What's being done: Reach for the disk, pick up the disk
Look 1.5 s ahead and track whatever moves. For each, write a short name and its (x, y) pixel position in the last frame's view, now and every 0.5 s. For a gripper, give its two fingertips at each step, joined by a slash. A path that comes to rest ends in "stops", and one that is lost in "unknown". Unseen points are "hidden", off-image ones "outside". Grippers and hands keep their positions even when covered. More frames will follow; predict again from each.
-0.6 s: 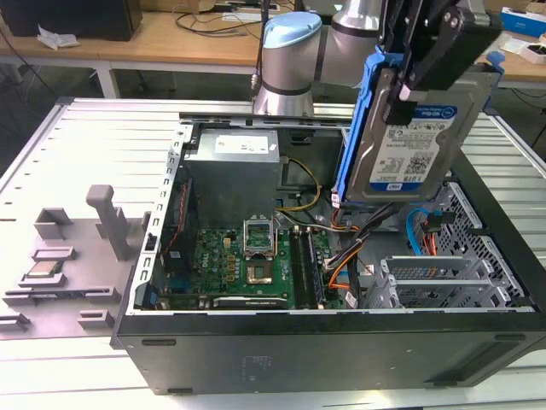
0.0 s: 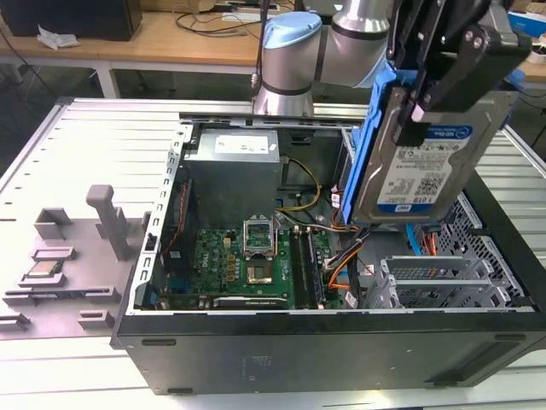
hard disk in blue caddy: (423, 149) (434, 168) (449, 183) (467, 196)
gripper: (396, 126)/(407, 144) (405, 145)/(418, 166) (418, 164)/(431, 186) (442, 173)/(457, 195)

